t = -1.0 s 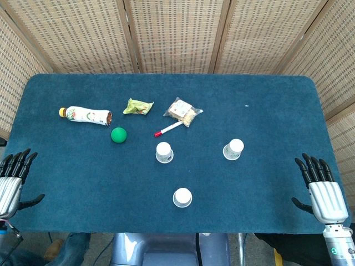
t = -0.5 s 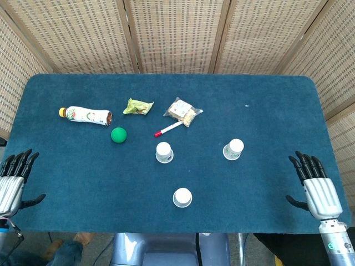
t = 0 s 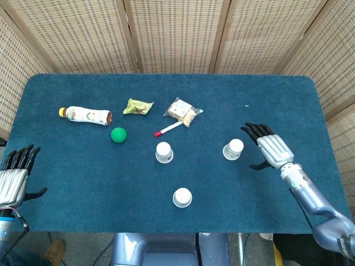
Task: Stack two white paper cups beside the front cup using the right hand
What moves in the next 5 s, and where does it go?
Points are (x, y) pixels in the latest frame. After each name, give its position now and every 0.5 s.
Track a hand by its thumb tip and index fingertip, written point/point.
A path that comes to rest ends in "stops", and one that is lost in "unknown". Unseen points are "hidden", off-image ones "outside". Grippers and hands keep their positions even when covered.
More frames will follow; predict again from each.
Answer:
white paper cup: (233, 150) (233, 150) (234, 151) (227, 162) (214, 200) (209, 199) (205, 200) stops
right robot hand: (251, 166)/(241, 128) (235, 163)/(223, 132) (235, 158)/(229, 142) (231, 169)/(224, 154) (220, 207)/(205, 194) (215, 207)/(197, 192) (211, 206)/(186, 188) (212, 203)/(183, 178) (203, 174)/(179, 143) (184, 159)/(166, 130) (171, 162)/(158, 141)

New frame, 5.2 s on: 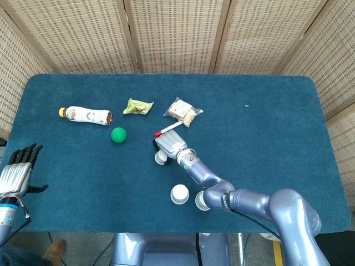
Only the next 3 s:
white paper cup: (163, 155) (164, 158) (190, 187) (202, 193) (196, 195) stops
right robot hand: (166, 163)/(155, 145) (168, 167)/(158, 152) (195, 196)/(183, 180) (206, 202)/(195, 186) (200, 204)/(187, 187) (205, 208)/(179, 179) (235, 183)/(213, 145)

